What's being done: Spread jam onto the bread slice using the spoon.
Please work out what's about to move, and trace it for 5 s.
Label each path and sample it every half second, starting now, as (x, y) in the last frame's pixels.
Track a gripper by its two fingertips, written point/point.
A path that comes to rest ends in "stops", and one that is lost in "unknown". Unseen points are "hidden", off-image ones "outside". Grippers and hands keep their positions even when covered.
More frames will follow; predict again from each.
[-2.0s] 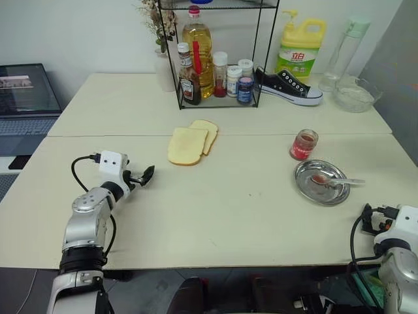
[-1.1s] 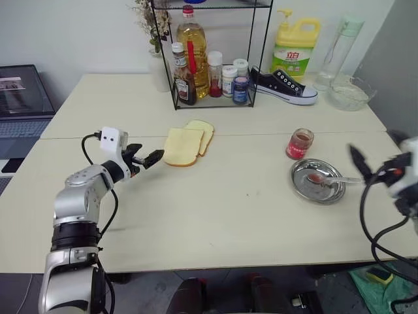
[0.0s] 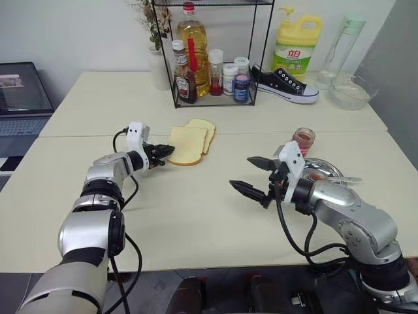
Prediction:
white bread slice: (187, 145) (190, 140) (234, 184) (223, 185) (225, 189) stops
metal spoon: (333, 179) (333, 179) (333, 179) (333, 179) (333, 179) (333, 179) (333, 179) (333, 179) (333, 179) (332, 175) (349, 141)
left gripper: (175, 147)/(172, 149) (175, 136)/(173, 138) (221, 175)/(219, 177) (206, 179)/(204, 181) (206, 187)/(196, 183) (229, 171)/(219, 145) (271, 181)/(269, 147) (270, 181)/(266, 148) (270, 179)/(267, 147) (271, 178)/(268, 145) (260, 168)/(255, 137)
right gripper: (229, 181)/(247, 159) (235, 175)/(253, 154) (255, 167)/(275, 151) (257, 173)/(276, 156) (259, 175)/(279, 159) (325, 183)/(351, 173) (360, 177)/(360, 183) (349, 166)/(353, 181) (347, 164)/(352, 181) (347, 166)/(347, 173) (370, 127)/(372, 133)

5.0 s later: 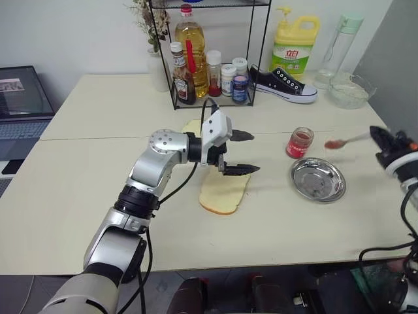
metal spoon: (349, 141) (335, 136) (321, 132) (309, 129) (313, 124) (323, 120) (330, 111) (320, 96) (242, 152) (224, 182) (222, 174)
left gripper: (260, 168)/(255, 137) (261, 163)/(255, 133) (262, 159)/(255, 129) (263, 156)/(255, 126) (263, 156)/(255, 126) (263, 156)/(255, 127) (260, 152)/(252, 123) (233, 157)/(224, 130) (201, 206)/(189, 179) (200, 215)/(185, 190) (203, 212)/(188, 185)
right gripper: (370, 127)/(372, 133) (350, 122)/(351, 128) (329, 117)/(331, 122) (312, 113)/(313, 118) (319, 110)/(321, 116) (337, 106)/(339, 112) (349, 98)/(350, 105) (342, 77)/(344, 85) (249, 130)/(251, 135) (219, 166)/(221, 169) (217, 159)/(218, 163)

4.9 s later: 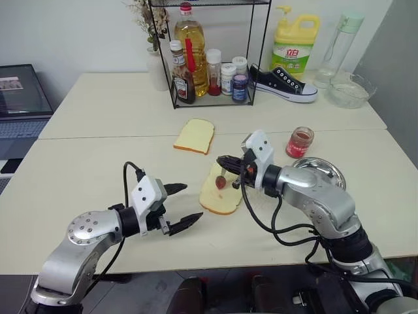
metal spoon: (223, 174) (221, 177) (226, 173) (232, 170) (235, 170) (239, 168) (243, 166) (247, 159) (238, 163) (227, 177) (235, 175)
left gripper: (203, 213)/(188, 186) (205, 210)/(190, 183) (205, 208)/(190, 180) (205, 206)/(191, 179) (205, 205)/(191, 177) (205, 203)/(191, 176) (204, 202)/(191, 175) (204, 201)/(191, 175) (200, 209)/(188, 180) (195, 212)/(183, 183) (200, 212)/(187, 183)
right gripper: (217, 158)/(218, 162) (215, 162)/(216, 166) (221, 159)/(222, 163) (226, 156)/(228, 160) (230, 156)/(231, 160) (235, 155)/(236, 158) (239, 152)/(240, 156) (245, 144)/(247, 148) (247, 147)/(249, 152) (234, 159)/(236, 164) (242, 158)/(244, 163)

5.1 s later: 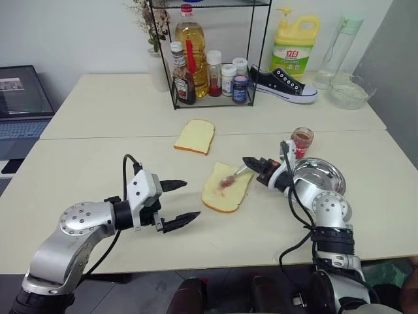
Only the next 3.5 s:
metal spoon: (236, 174) (250, 166) (244, 163) (242, 166) (239, 165) (248, 174) (276, 159) (335, 168)
left gripper: (201, 212)/(187, 183) (201, 212)/(189, 183) (201, 211)/(189, 183) (201, 210)/(188, 182) (201, 209)/(189, 180) (202, 208)/(189, 179) (209, 192)/(197, 163) (257, 190)/(251, 159)
right gripper: (243, 158)/(245, 163) (258, 150)/(260, 155) (252, 146)/(254, 152) (250, 149)/(252, 154) (246, 148)/(248, 153) (254, 158)/(256, 162) (287, 142)/(289, 147) (350, 155)/(351, 161)

